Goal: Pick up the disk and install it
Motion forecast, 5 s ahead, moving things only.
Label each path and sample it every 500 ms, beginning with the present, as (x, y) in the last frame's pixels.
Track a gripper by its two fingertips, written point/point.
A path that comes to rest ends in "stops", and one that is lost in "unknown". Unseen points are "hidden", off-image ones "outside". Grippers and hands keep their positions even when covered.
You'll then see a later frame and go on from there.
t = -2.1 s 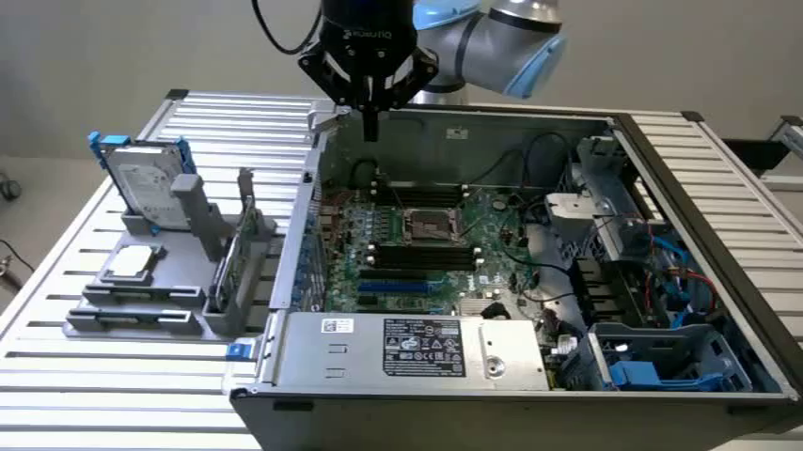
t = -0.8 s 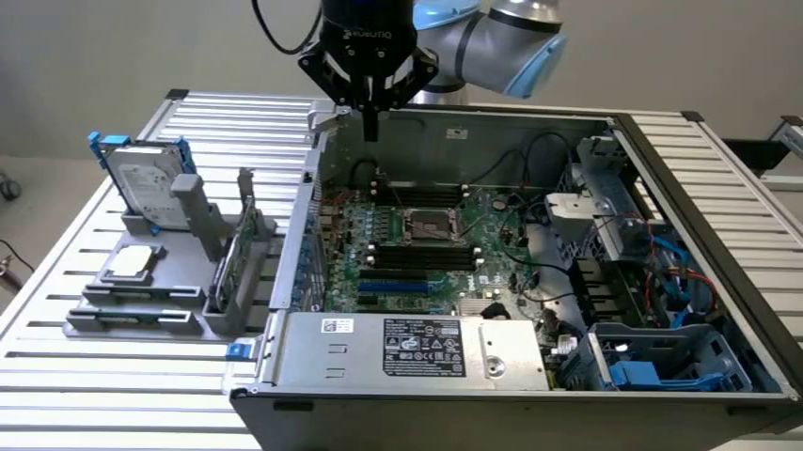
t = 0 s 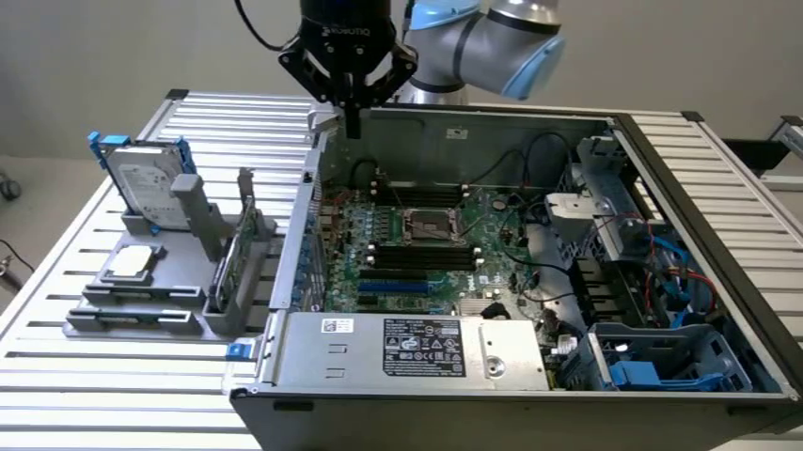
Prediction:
gripper: (357, 141)/(357, 141) (337, 134)/(337, 134) (318, 128)/(317, 128) (298, 123)/(298, 123) (279, 122)/(279, 122) (259, 123)/(259, 123) (239, 123)/(239, 123) (219, 123)/(218, 123) (199, 122)/(198, 122) (181, 120)/(180, 120) (163, 118)/(163, 118)

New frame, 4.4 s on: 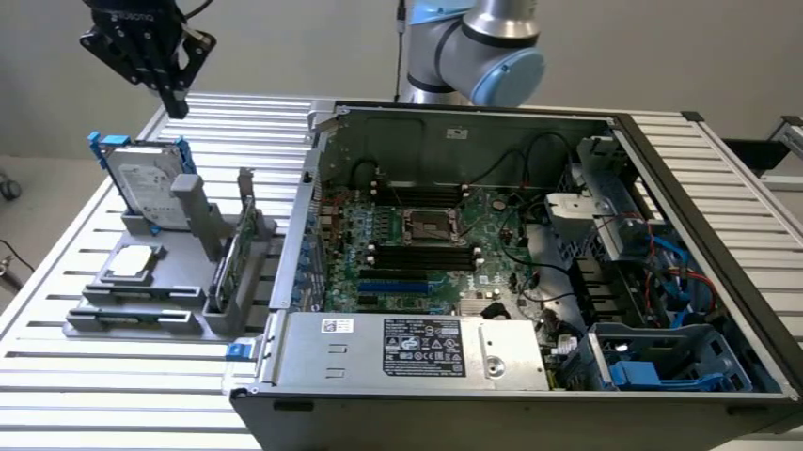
gripper: (184, 121)/(184, 121) (167, 118)/(166, 118) (150, 115)/(149, 115) (134, 111)/(133, 111) (119, 108)/(118, 108) stops

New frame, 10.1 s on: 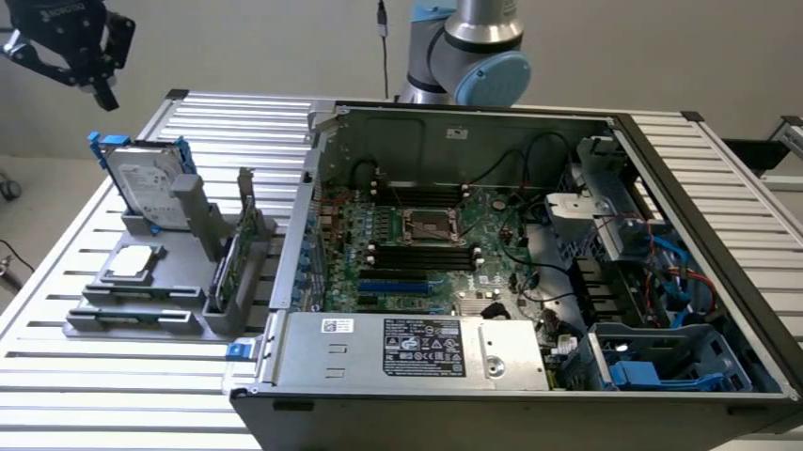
gripper: (113, 111)/(112, 112) (113, 112)/(112, 112) (113, 112)/(112, 113) (113, 113)/(112, 113) (113, 113)/(112, 114) (113, 114)/(112, 114) (113, 114)/(112, 114) (112, 114)/(111, 116) (114, 109)/(105, 122) (114, 108)/(101, 126) (113, 112)/(101, 131)

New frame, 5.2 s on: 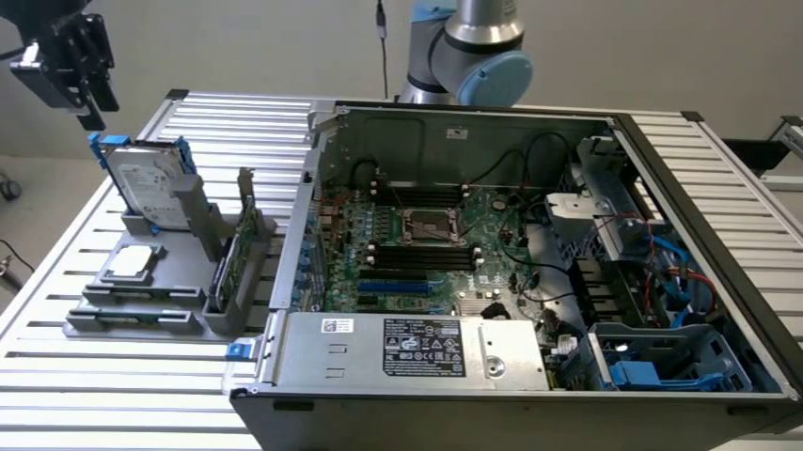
gripper: (112, 115)/(101, 134) (112, 124)/(101, 143) (115, 131)/(104, 151) (119, 136)/(108, 155) (123, 139)/(112, 158) (125, 140)/(115, 160) (127, 142)/(116, 162) (129, 145)/(117, 165) (131, 148)/(120, 167) stops

